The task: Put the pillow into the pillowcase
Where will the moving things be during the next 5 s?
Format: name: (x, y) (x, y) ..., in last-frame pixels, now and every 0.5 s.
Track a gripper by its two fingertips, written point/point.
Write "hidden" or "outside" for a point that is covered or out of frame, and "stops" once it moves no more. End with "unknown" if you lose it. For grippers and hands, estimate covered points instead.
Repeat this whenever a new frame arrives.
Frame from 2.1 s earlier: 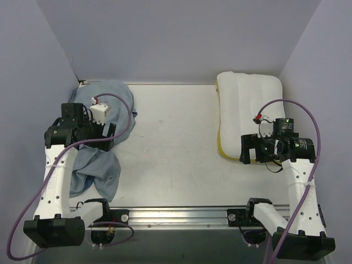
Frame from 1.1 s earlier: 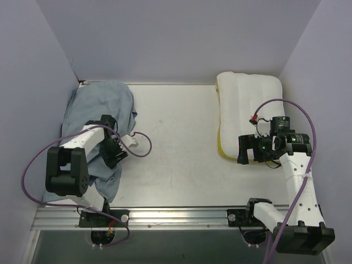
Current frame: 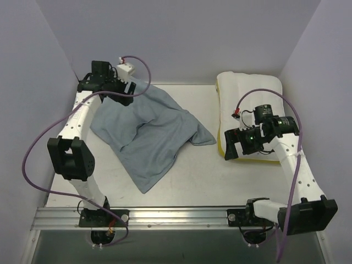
blue-grey pillowcase: (149, 129) (146, 128) (141, 138) (134, 158) (132, 161) (132, 157) (131, 150) stops
robot's left gripper: (122, 93)/(135, 101) (101, 119)/(113, 124) (101, 136)/(101, 136) (95, 162)/(105, 167) (107, 123)/(118, 128) (112, 123)/(112, 123) (98, 112)/(110, 114) (127, 145)/(138, 151) (130, 148)/(139, 153) (132, 142)/(136, 144) (117, 131)/(117, 131)
robot's right gripper: (226, 158)/(244, 153) (205, 153)/(220, 145) (197, 148)/(211, 143) (188, 144)/(203, 139) (188, 149)/(199, 142) (201, 127)/(202, 127) (190, 120)/(204, 113) (181, 146)/(193, 141) (175, 148)/(184, 146) (175, 151)/(183, 150) (178, 154)/(187, 152)

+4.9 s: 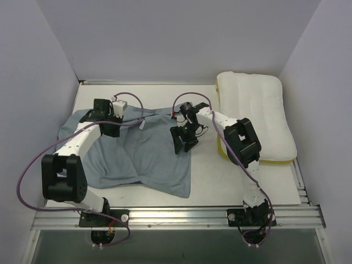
white pillow with yellow edge: (255, 117) (255, 117) (255, 121) (255, 140) (255, 146) (255, 147) (255, 148) (236, 125) (214, 132) (201, 153) (191, 158)
robot's left gripper: (120, 134)/(120, 134) (120, 132)/(120, 132) (121, 134)/(121, 134) (122, 135)/(122, 135) (123, 135)/(123, 135) (123, 135)/(123, 135) (123, 136)/(123, 136) (126, 136)/(126, 136) (129, 134)/(129, 134) (128, 133)/(128, 133) (131, 137)/(131, 137)
robot's right gripper: (177, 153)/(186, 151) (201, 119)/(219, 113) (231, 116)/(249, 116) (244, 146)/(245, 145) (248, 136)/(261, 122) (238, 129)/(255, 125) (242, 135)/(243, 134) (243, 108)/(244, 107) (208, 149)/(208, 147) (195, 161)/(194, 159) (183, 151)/(183, 149)

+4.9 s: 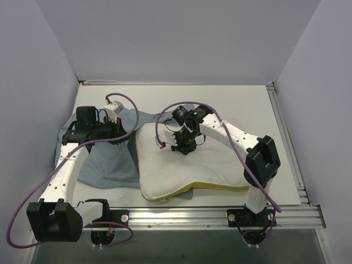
blue-grey pillowcase: (129, 150) (129, 150) (129, 148) (127, 146) (125, 145) (124, 144) (124, 143) (127, 135) stops
white pillow with yellow edge: (191, 158) (187, 161) (182, 139) (181, 138) (181, 139) (183, 140) (183, 140) (186, 132) (186, 135) stops
robot's left gripper: (131, 136)/(131, 136) (131, 137)/(131, 137) (135, 145)/(135, 145) (137, 153)/(138, 153) (138, 145)/(138, 145) (117, 135)/(127, 140) (96, 143)/(107, 150) (111, 155)/(118, 169) (125, 153)/(129, 163) (121, 145)/(125, 152) (118, 144)/(123, 151)
robot's right gripper: (185, 153)/(184, 151) (179, 158)/(178, 156) (173, 133)/(173, 131) (174, 134)/(174, 132) (163, 134)/(168, 129) (161, 162)/(167, 143) (152, 166)/(153, 151) (155, 147)/(156, 145) stops

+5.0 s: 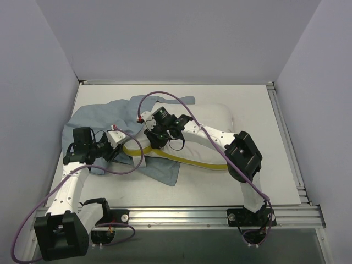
white pillow with yellow edge: (186, 135) (186, 135) (184, 137) (179, 139) (180, 138) (181, 139) (180, 141) (182, 135) (189, 120) stops
robot's left gripper: (118, 143)/(123, 150) (122, 146)/(122, 146) (128, 156)/(128, 156) (135, 158)/(135, 159) (127, 140)/(134, 157) (124, 129)/(134, 144) (157, 151)/(157, 171) (164, 152)/(161, 164) (181, 129)/(181, 129) (177, 132)/(180, 139) (170, 126)/(174, 133)
robot's right gripper: (153, 147)/(154, 145) (152, 148)/(154, 146) (148, 140)/(151, 140) (138, 146)/(146, 146) (174, 132)/(186, 128) (189, 161)/(199, 159) (197, 148)/(203, 148) (211, 160)/(218, 160) (219, 155)/(227, 151) (192, 161)/(197, 147) (180, 166)/(182, 152)

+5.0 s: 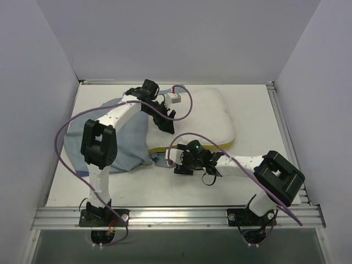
blue-grey pillowcase: (123, 134) (123, 134) (124, 134) (125, 142) (126, 143) (127, 144) (127, 144) (129, 146) (134, 148) (134, 151) (122, 164)
white pillow with yellow edge: (189, 120) (189, 120) (181, 124) (180, 137) (181, 140) (181, 142) (181, 143) (183, 144) (188, 146) (189, 147) (180, 168)
robot's left gripper: (170, 126)/(174, 133) (169, 136)/(172, 146) (160, 141)/(160, 141) (147, 154)/(147, 154) (153, 137)/(154, 146) (137, 110)/(148, 120) (128, 126)/(137, 133) (153, 128)/(153, 128) (167, 133)/(167, 133) (153, 141)/(154, 142) (153, 122)/(161, 129)
robot's right gripper: (181, 167)/(183, 153) (182, 163)/(182, 162) (195, 159)/(195, 157) (203, 174)/(203, 172) (221, 169)/(228, 154) (195, 127)/(204, 123) (169, 130)/(176, 130) (170, 139)/(175, 141) (174, 137)/(178, 140) (189, 124)/(195, 125) (179, 152)/(184, 154)

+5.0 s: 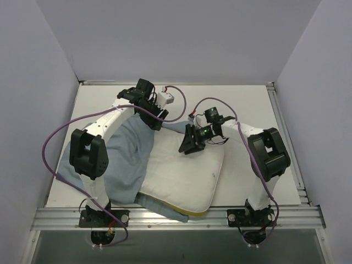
blue-grey pillowcase: (121, 165) (121, 165) (121, 165) (121, 165) (121, 165) (118, 165) (118, 165) (119, 163) (129, 142) (137, 129) (138, 127)
white pillow with yellow edge: (180, 169) (180, 169) (180, 169) (180, 170) (179, 170) (176, 170) (177, 173) (176, 173) (170, 159) (173, 147) (177, 144)
robot's left gripper: (153, 122)/(160, 129) (160, 133)/(160, 133) (168, 133)/(171, 145) (180, 135)/(177, 149) (178, 147)/(178, 147) (173, 146)/(173, 146) (177, 150)/(177, 150) (177, 151)/(177, 151) (167, 133)/(167, 133) (168, 118)/(167, 129) (165, 140)/(162, 156)
robot's right gripper: (180, 151)/(185, 152) (193, 114)/(202, 115) (182, 126)/(193, 124) (189, 126)/(190, 126) (197, 133)/(198, 133) (211, 125)/(222, 127) (178, 128)/(191, 122) (184, 136)/(185, 135) (213, 139)/(214, 139) (217, 114)/(218, 114) (221, 116)/(235, 117)

